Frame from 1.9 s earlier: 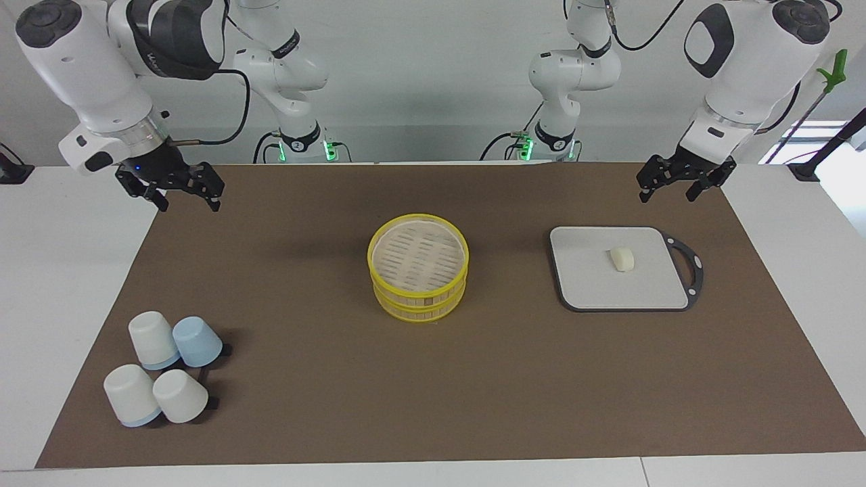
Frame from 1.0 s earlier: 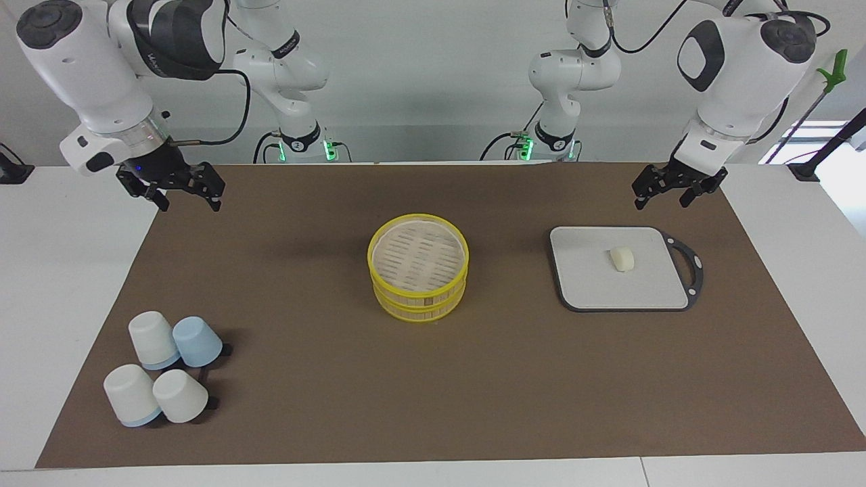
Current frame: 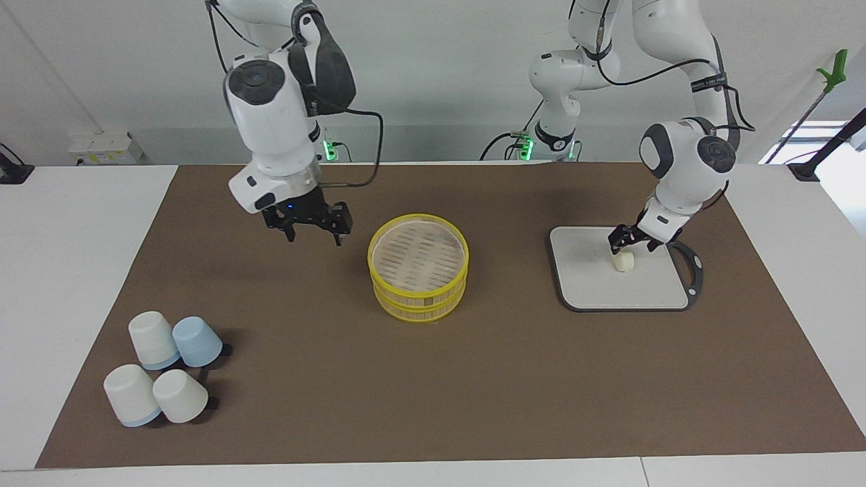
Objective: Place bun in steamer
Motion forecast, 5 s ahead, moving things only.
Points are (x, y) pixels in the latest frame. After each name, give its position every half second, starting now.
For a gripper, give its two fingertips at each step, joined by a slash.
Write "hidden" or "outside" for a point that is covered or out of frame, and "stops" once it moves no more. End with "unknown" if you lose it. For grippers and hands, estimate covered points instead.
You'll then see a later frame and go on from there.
small white bun: (621, 258) (621, 259) (624, 261) (629, 258) (624, 254) (622, 252) (619, 252) (598, 251) (531, 250) (466, 256) (428, 270)
yellow-rimmed bamboo steamer lid: (418, 260) (418, 260) (418, 260) (418, 260) (418, 260) (418, 260) (411, 250) (364, 246) (256, 275) (199, 290) (204, 289)
robot's left gripper: (616, 253)/(649, 250) (606, 256)/(638, 253) (614, 260)/(627, 259) (624, 255)/(628, 255) (613, 251)/(617, 250) (613, 249)/(618, 248) (609, 249)/(614, 248) (592, 250)/(596, 249) (528, 250)/(534, 248) (428, 253)/(435, 251) (419, 273)/(426, 270)
robot's right gripper: (291, 239)/(335, 243) (385, 244)/(423, 249) (424, 251)/(464, 257) (443, 251)/(481, 257) (446, 254)/(484, 259) (452, 258)/(471, 260) (458, 255)/(463, 255) (410, 248)/(415, 249) (280, 279)/(286, 280) (259, 283)/(264, 283) (261, 281)/(267, 281)

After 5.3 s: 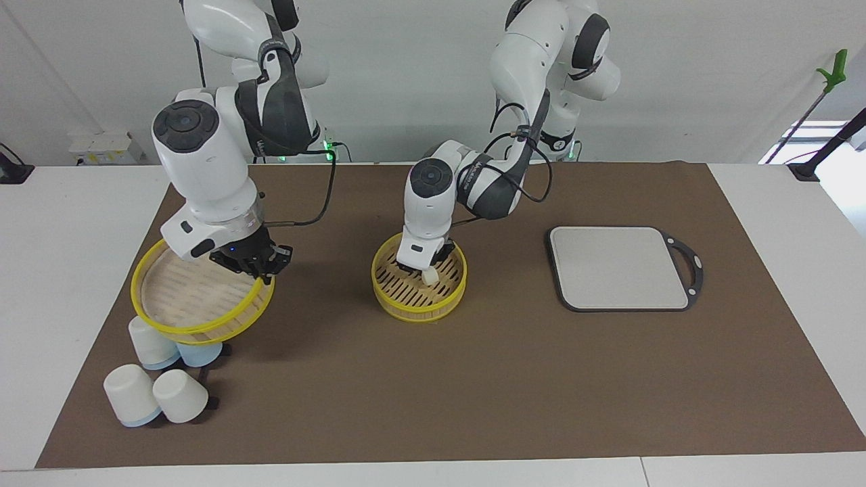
yellow-rimmed bamboo steamer lid: (203, 288) (204, 288) (205, 288) (239, 287) (333, 268) (394, 260) (412, 259) (420, 258) (422, 259) (419, 260) (415, 261)
robot's left gripper: (418, 274)/(426, 271) (409, 275)/(425, 269) (406, 276)/(440, 262) (474, 278)/(507, 258) (578, 250)/(614, 237) (621, 220)/(658, 214) (619, 209)/(656, 206) (617, 206)/(656, 204) (617, 204)/(656, 203) stops
robot's right gripper: (262, 281)/(267, 281) (262, 281)/(267, 281) (263, 281)/(268, 281) (282, 282)/(287, 283) (389, 269)/(393, 269) (443, 270)/(448, 271) (462, 267)/(466, 268) (466, 269)/(471, 270) (467, 271)/(471, 272) (464, 272)/(469, 273) (459, 275)/(463, 275)

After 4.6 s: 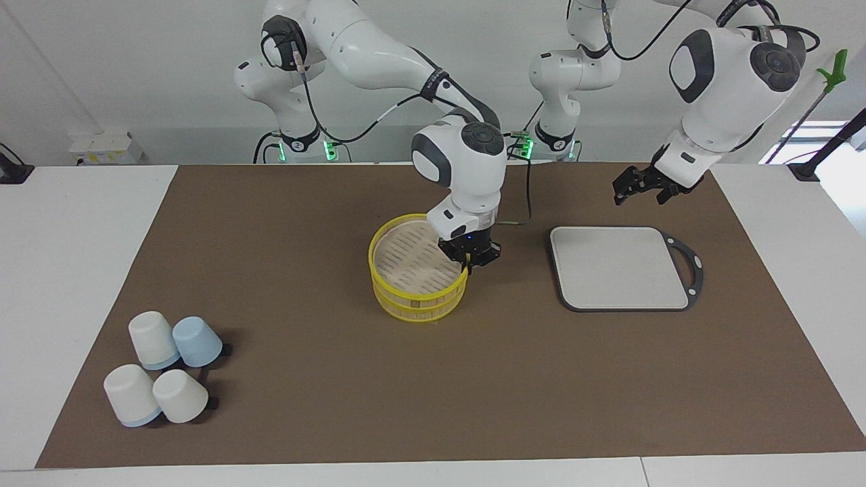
robot's left gripper: (620, 202)/(659, 201) (625, 204)/(665, 202) (635, 201)/(676, 200) (635, 201)/(677, 200) (638, 202)/(680, 200) (641, 203)/(683, 201) stops
robot's right gripper: (463, 273)/(468, 274) (459, 274)/(463, 275) (460, 271)/(464, 272) (459, 269)/(463, 270) (463, 266)/(467, 267) (463, 269)/(467, 270) (459, 268)/(470, 270) (411, 261)/(452, 268) (265, 257)/(314, 256) (186, 240)/(234, 238) (172, 234)/(219, 233)

